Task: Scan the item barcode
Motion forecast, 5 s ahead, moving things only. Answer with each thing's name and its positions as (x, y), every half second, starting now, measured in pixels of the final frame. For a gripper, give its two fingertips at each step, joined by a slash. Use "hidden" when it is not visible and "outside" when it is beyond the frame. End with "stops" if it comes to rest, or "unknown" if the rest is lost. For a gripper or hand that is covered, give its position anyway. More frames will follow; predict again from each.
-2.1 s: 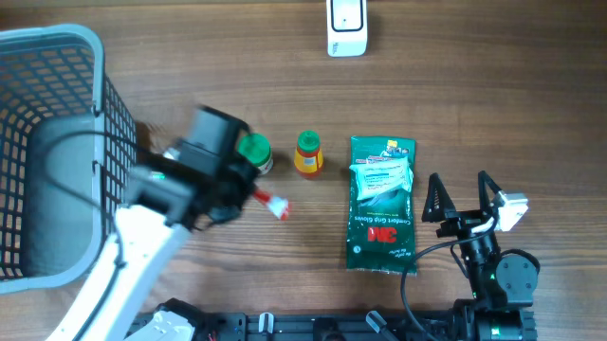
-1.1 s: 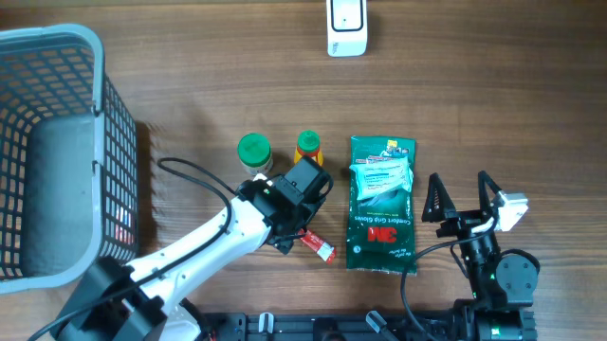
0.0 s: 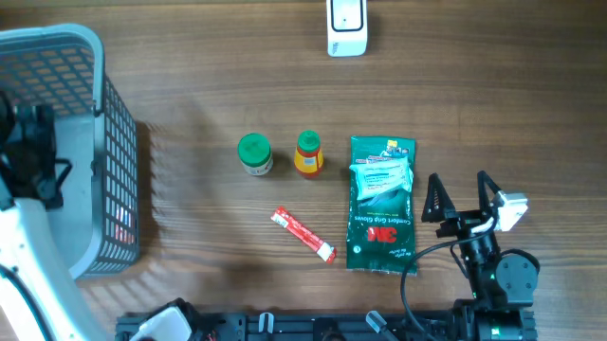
small red and white packet: (121, 224) (121, 224) (121, 224) hidden (102, 144) hidden hidden hidden hidden (288, 209) (288, 209)
robot's left gripper: (44, 183)/(39, 122) (85, 234)/(94, 187) (122, 249)/(129, 206) (129, 241)/(133, 212) (70, 156)/(78, 118) (233, 197)/(263, 176) (270, 218)/(302, 205) (227, 223)/(278, 215) (212, 235)/(265, 227) stops
robot's right gripper: (432, 176)/(476, 173) (432, 176)/(476, 173) (432, 176)/(476, 173) (432, 176)/(476, 173) (432, 176)/(476, 173) (432, 176)/(476, 173) (432, 176)/(476, 173) (432, 176)/(476, 173) (432, 176)/(476, 173) (410, 190)/(423, 185) (411, 146)/(442, 165)

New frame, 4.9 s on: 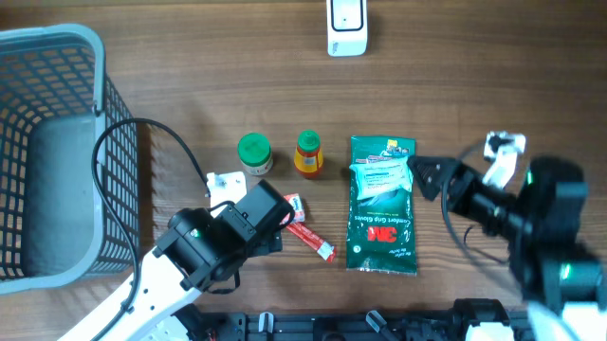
light teal wipes packet: (381, 177) (381, 178) (378, 183) (370, 187) (365, 189) (362, 168) (357, 125) (352, 110) (355, 93) (362, 49) (340, 19)
green 3M gloves pack: (381, 205) (381, 205) (380, 206) (376, 214) stops
robot's right gripper: (410, 160)/(438, 174) (382, 166)/(397, 183) (388, 169)/(403, 184) (385, 197)/(386, 198) (384, 209)/(384, 210) (367, 149)/(368, 150) (363, 112)/(363, 110) (361, 110)/(361, 108) (372, 86)/(372, 84) (380, 43)/(381, 43) (355, 12)/(356, 12)

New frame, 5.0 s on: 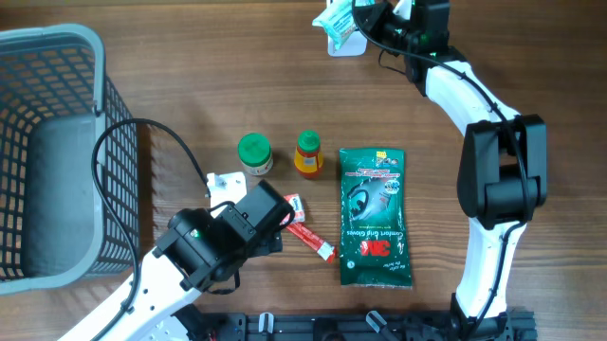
light teal wipes packet: (340, 19) (396, 24) (577, 78) (600, 143) (603, 144) (603, 144) hidden hidden hidden (603, 144) (603, 144)
robot's right gripper: (355, 12)/(356, 12) (415, 18)/(416, 19) (600, 77)/(600, 78) outside outside (571, 57)/(591, 107) (509, 55)/(538, 99) (477, 63)/(510, 103) (447, 93)/(486, 125) (339, 110)/(384, 117) (364, 159)/(409, 173)

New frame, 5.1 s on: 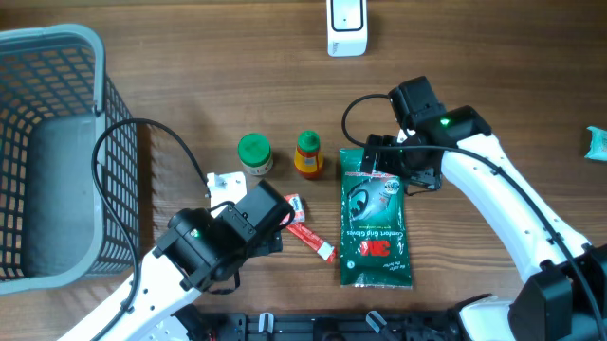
small red and white packet: (288, 209) (288, 209) (288, 209) (288, 209) (300, 202) (336, 218) (348, 165) (348, 86) (349, 7) (345, 1) (506, 4)
robot's right gripper: (365, 165)/(411, 178) (310, 195)/(331, 201) (287, 203)/(307, 210) (286, 207)/(296, 211) (298, 205)/(298, 206) (360, 225)/(360, 226) (376, 204)/(377, 205) (380, 56)/(381, 56) outside outside outside

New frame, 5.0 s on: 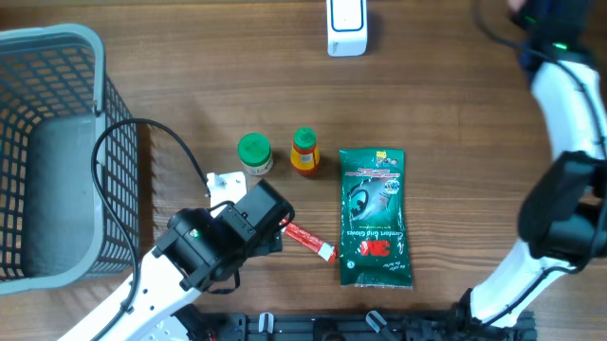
small red and white packet: (517, 4) (598, 98) (605, 120) (605, 120) (605, 120) (605, 120) (605, 120) (605, 120) (605, 120) hidden (605, 120)
green 3M gloves pack: (375, 217) (375, 217) (375, 217) (375, 217) (375, 217) (375, 217) (378, 218) (390, 224) stops
red sauce bottle with green cap: (304, 152) (304, 152) (304, 152) (304, 152) (305, 152) (306, 152) (339, 146) (393, 136) (389, 134) stops
robot's right gripper: (556, 6)/(557, 7) outside (549, 26)/(571, 71) (363, 94)/(401, 116) (291, 123)/(336, 123) (293, 141)/(319, 139) (338, 128)/(359, 129) (380, 117)/(407, 122) (404, 64)/(445, 93) (429, 91)/(447, 131) (406, 114)/(424, 154)

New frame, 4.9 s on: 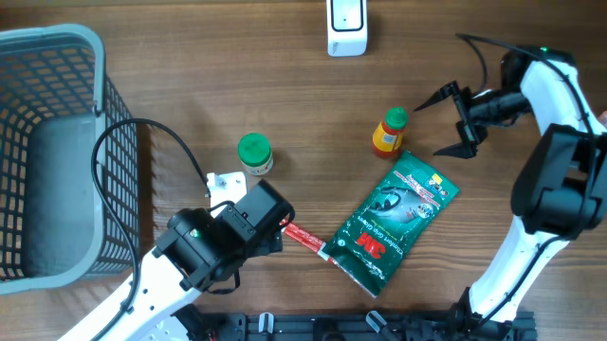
red sauce bottle with green cap: (389, 134) (389, 134) (387, 137) (381, 146) (358, 152) (428, 99) (369, 45) (346, 18) (398, 19) (517, 77) (570, 114)
robot's right gripper: (415, 111)/(432, 152) (375, 121)/(393, 159) (370, 130)/(381, 153) (363, 141)/(373, 166) (336, 144)/(347, 169) (420, 84)/(428, 112) (390, 9)/(403, 34) outside outside/(400, 18) (601, 52)/outside (585, 82)/outside

